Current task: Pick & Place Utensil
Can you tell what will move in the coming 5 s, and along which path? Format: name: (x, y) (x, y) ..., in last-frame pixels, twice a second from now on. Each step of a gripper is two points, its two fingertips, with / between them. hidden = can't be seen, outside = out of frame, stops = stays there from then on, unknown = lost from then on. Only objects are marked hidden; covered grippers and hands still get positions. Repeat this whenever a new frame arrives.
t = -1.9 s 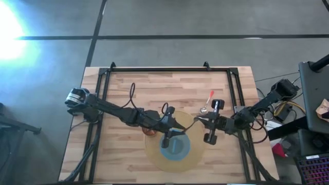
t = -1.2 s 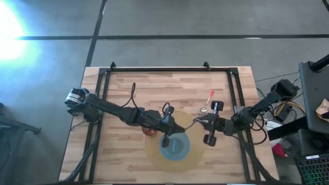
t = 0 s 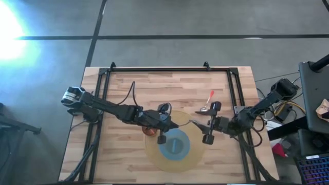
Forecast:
metal fork: (187, 123) (185, 122) (180, 120) (175, 115) (173, 113) (176, 117) (178, 119) (178, 119) (178, 118) stops
robot's left gripper: (178, 127)/(178, 127) (176, 127)/(176, 127) (168, 124)/(168, 124) (162, 119)/(162, 119) (160, 118)/(160, 118) (162, 124)/(162, 124) (163, 124)/(163, 124) (163, 123)/(163, 123) (163, 123)/(163, 123) (163, 122)/(163, 122) (165, 120)/(165, 120)
robot's right gripper: (193, 121)/(195, 112) (192, 126)/(194, 117) (193, 125)/(194, 117) (202, 118)/(202, 110) (208, 109)/(210, 100) (205, 104)/(206, 96) (193, 119)/(194, 110) (186, 124)/(186, 115) (186, 120)/(187, 112) (188, 118)/(189, 109) (189, 115)/(189, 112)

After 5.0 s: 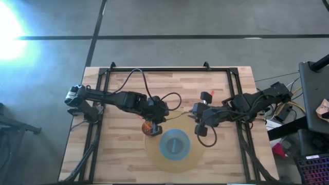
metal fork: (179, 116) (180, 116) (181, 116) (187, 117) (189, 115) (192, 114) (196, 113) (198, 113) (190, 115) (182, 116) (175, 117)
robot's left gripper: (165, 120)/(165, 120) (166, 120)/(166, 121) (166, 118)/(166, 122) (166, 111)/(166, 117) (163, 110)/(163, 116) (169, 110)/(168, 116) (171, 106)/(170, 112) (175, 104)/(175, 111) (179, 111)/(178, 118) (177, 116)/(176, 123) (175, 116)/(174, 124)
robot's right gripper: (189, 115)/(189, 112) (190, 112)/(190, 112) (191, 112)/(191, 112) (199, 111)/(199, 111) (209, 110)/(209, 110) (210, 108)/(210, 108) (210, 107)/(210, 107) (212, 107)/(212, 107) (200, 112)/(200, 112) (191, 116)/(191, 116) (184, 115)/(184, 115)

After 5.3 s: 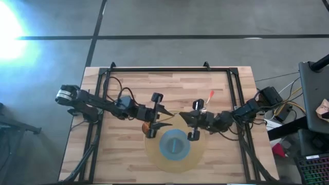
metal fork: (171, 117) (171, 118) (170, 118) (171, 119) (174, 118) (175, 119) (175, 121) (175, 123) (175, 124) (174, 124) (177, 123)
robot's left gripper: (174, 116)/(172, 124) (173, 119)/(173, 121) (173, 120)/(173, 121) (177, 118)/(177, 118) (178, 116)/(178, 116) (178, 118)/(178, 118) (178, 122)/(178, 123) (177, 123)/(177, 123) stops
robot's right gripper: (181, 113)/(181, 113) (181, 113)/(181, 113) (180, 113)/(180, 113) (179, 114)/(180, 109) (183, 119)/(185, 111) (186, 125)/(186, 117) (180, 122)/(181, 115) (176, 122)/(177, 115) (174, 121)/(174, 117) stops

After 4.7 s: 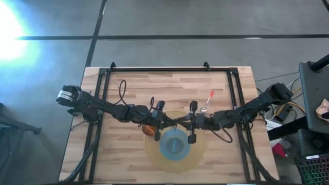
metal fork: (174, 124) (179, 122) (184, 120) (189, 119) (187, 120) (179, 130) (173, 137) (170, 137) (170, 137) (170, 136) (170, 135)
robot's left gripper: (177, 123)/(177, 124) (176, 121)/(176, 127) (175, 119)/(174, 127) (169, 115)/(168, 124) (163, 129)/(161, 138) (159, 133)/(157, 141) (156, 138)/(155, 147) (153, 138)/(151, 147) (156, 140)/(153, 149) stops
robot's right gripper: (174, 120)/(174, 119) (174, 120)/(174, 120) (178, 118)/(178, 118) (185, 115)/(185, 115) (184, 113)/(184, 113) (174, 124)/(174, 124) (166, 129)/(166, 129) (163, 128)/(163, 128) (163, 129)/(163, 128) (162, 127)/(162, 127) (163, 126)/(163, 125)

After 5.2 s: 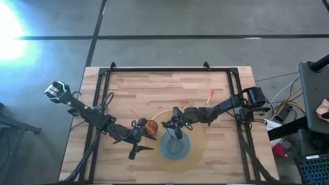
robot's left gripper: (156, 140)/(154, 149) (156, 140)/(154, 149) (156, 141)/(154, 149) (156, 141)/(154, 149) (157, 137)/(155, 146) (159, 131)/(157, 140) (159, 131)/(158, 139) (159, 127)/(158, 136) stops
robot's right gripper: (163, 126)/(163, 126) (164, 127)/(164, 126) (164, 128)/(164, 125) (166, 129)/(166, 125) (178, 125)/(178, 122) (194, 112)/(196, 110) (203, 102)/(205, 101) (203, 104)/(206, 103) stops

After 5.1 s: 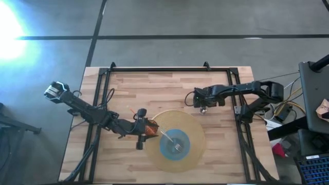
spoon with red handle: (207, 102) (207, 103) (206, 102) (205, 101) (199, 103) (188, 109) (180, 115) (173, 122) (173, 129) (172, 133) (172, 135)
robot's right gripper: (204, 105)/(207, 105) (205, 106)/(208, 105) (207, 104)/(207, 104) (205, 104)/(205, 104) (201, 108)/(201, 108) (190, 115)/(190, 114) (180, 119)/(180, 119) (173, 125)/(173, 125) (174, 132)/(174, 132) (174, 134)/(174, 134) (173, 136)/(174, 136)

